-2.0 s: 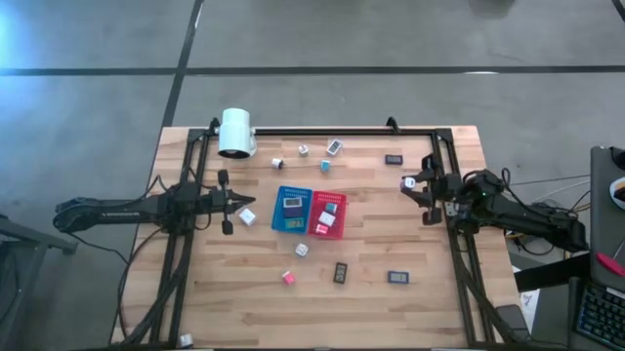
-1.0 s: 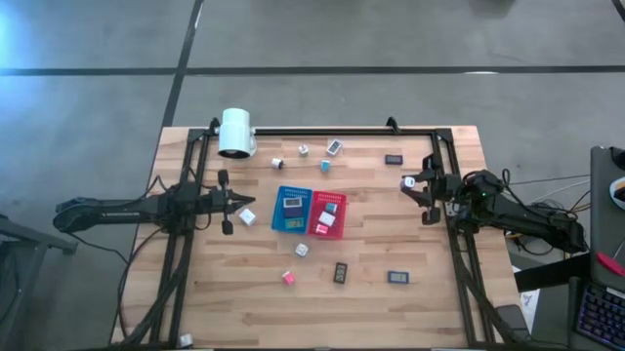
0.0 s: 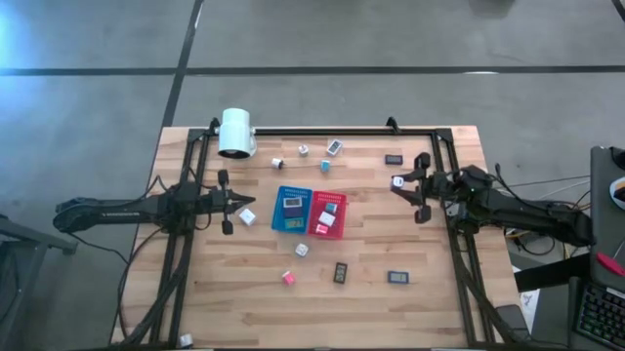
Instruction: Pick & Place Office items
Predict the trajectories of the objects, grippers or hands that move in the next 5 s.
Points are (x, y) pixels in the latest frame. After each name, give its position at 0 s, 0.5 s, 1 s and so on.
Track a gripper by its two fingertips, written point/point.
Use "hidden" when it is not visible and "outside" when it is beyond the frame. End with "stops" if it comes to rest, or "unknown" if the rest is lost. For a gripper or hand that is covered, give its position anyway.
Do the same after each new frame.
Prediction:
small white USB charger: (397, 181) (385, 181) (369, 185) (346, 195) (326, 202) (320, 216) (319, 219) stops
robot's right gripper: (391, 188)/(391, 179) (381, 185)/(381, 177) (364, 191)/(364, 183) (343, 200)/(342, 192) (325, 208)/(324, 200) (320, 223)/(318, 216) (321, 225)/(319, 216) (322, 226)/(319, 215) (324, 222)/(321, 209) (346, 208)/(345, 196) (393, 194)/(393, 186)

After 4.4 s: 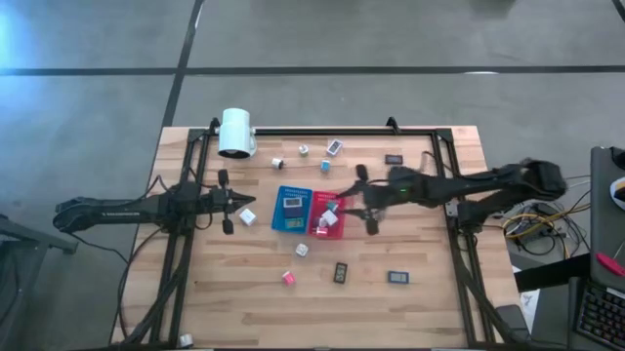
robot's right gripper: (337, 211)/(335, 199) (387, 200)/(387, 190) (404, 189)/(404, 187) (406, 190)/(406, 190) (405, 190)/(405, 190) (403, 177)/(403, 177) (402, 171)/(402, 171) (399, 176)/(399, 176) (393, 177)/(393, 177) stops

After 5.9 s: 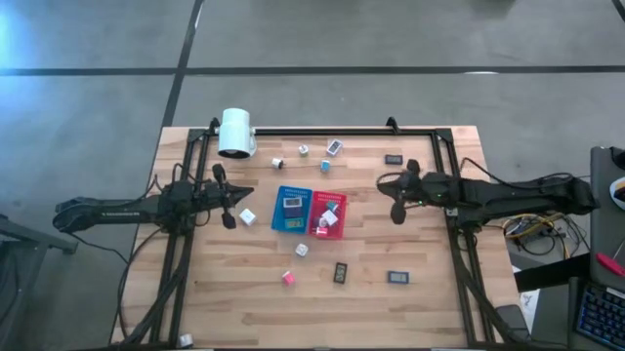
black digital thermometer: (394, 159) (394, 159) (394, 159) hidden hidden (394, 159) (385, 161) (372, 164) (365, 173) (364, 187) (350, 189)
robot's right gripper: (377, 187)/(377, 187) (381, 179)/(381, 179) (397, 161)/(397, 161) (391, 163)/(391, 157) (394, 165)/(395, 152) (397, 168)/(398, 156) (390, 170)/(391, 164) (364, 164)/(365, 158) (364, 185)/(362, 177) (363, 195)/(362, 186) (349, 195)/(348, 187)

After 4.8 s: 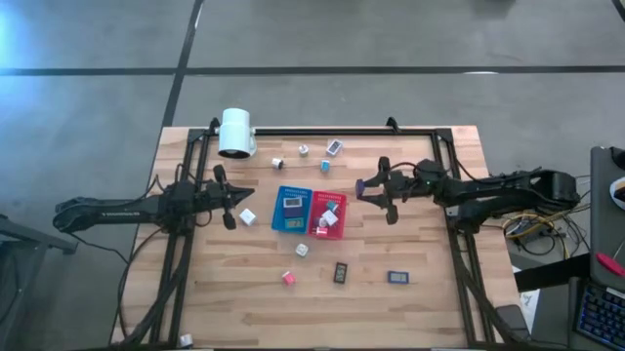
black digital thermometer: (359, 188) (337, 191) (324, 199) (322, 198) (324, 191) (323, 194) (324, 212) (322, 225) (324, 222) (331, 198) (332, 179)
robot's left gripper: (254, 191)/(254, 191) (254, 191)/(254, 191) (254, 189)/(254, 189) (254, 185)/(254, 185) (254, 181)/(254, 181) (255, 183)/(255, 183) (257, 190)/(257, 190) (258, 191)/(258, 191) (259, 188)/(259, 188) (253, 178)/(253, 178) (256, 182)/(257, 182)
robot's right gripper: (356, 195)/(355, 187) (336, 199)/(335, 191) (322, 211)/(319, 204) (322, 204)/(319, 195) (323, 197)/(320, 187) (323, 198)/(319, 189) (324, 218)/(321, 209) (324, 233)/(321, 224) (325, 229)/(322, 220) (331, 202)/(329, 192) (332, 186)/(329, 176)

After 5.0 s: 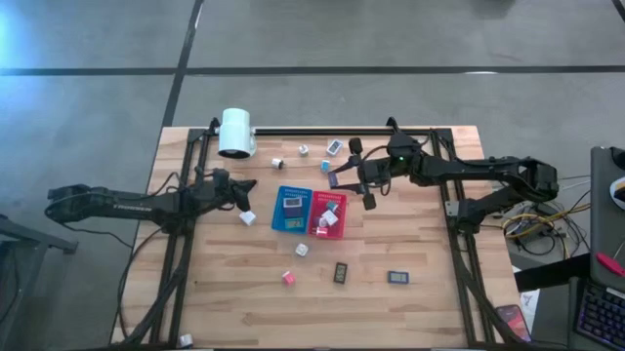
black digital thermometer: (332, 179) (329, 199) (331, 204) (330, 217) (338, 208) (323, 208) (309, 208) (296, 210) (292, 213) stops
robot's right gripper: (332, 186)/(329, 176) (331, 205)/(325, 197) (333, 212)/(328, 204) (330, 225)/(327, 216) (338, 213)/(337, 204) (338, 204)/(339, 196) (319, 211)/(318, 203) (296, 221)/(296, 213) (293, 218)/(293, 211) (295, 220)/(295, 208) (300, 206)/(299, 193)

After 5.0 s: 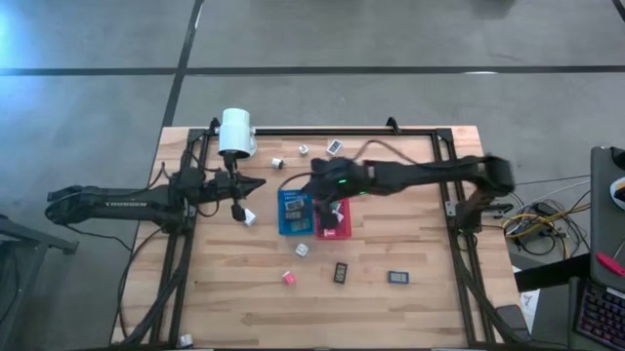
robot's left gripper: (266, 181)/(266, 181) (267, 183)/(267, 183) (260, 182)/(260, 182) (249, 179)/(249, 179) (242, 182)/(242, 182) (241, 178)/(241, 178) (240, 177)/(240, 177) (239, 176)/(239, 176) (239, 176)/(239, 176) (236, 171)/(236, 171) (252, 160)/(252, 160)
robot's right gripper: (300, 206)/(299, 193) (358, 194)/(358, 193) (386, 192)/(386, 192) (388, 189)/(388, 189) (389, 185)/(389, 185) (400, 184)/(400, 184) (406, 183)/(406, 183) (403, 185)/(403, 185) (404, 184)/(404, 184) (404, 179)/(404, 179) (405, 173)/(405, 173)

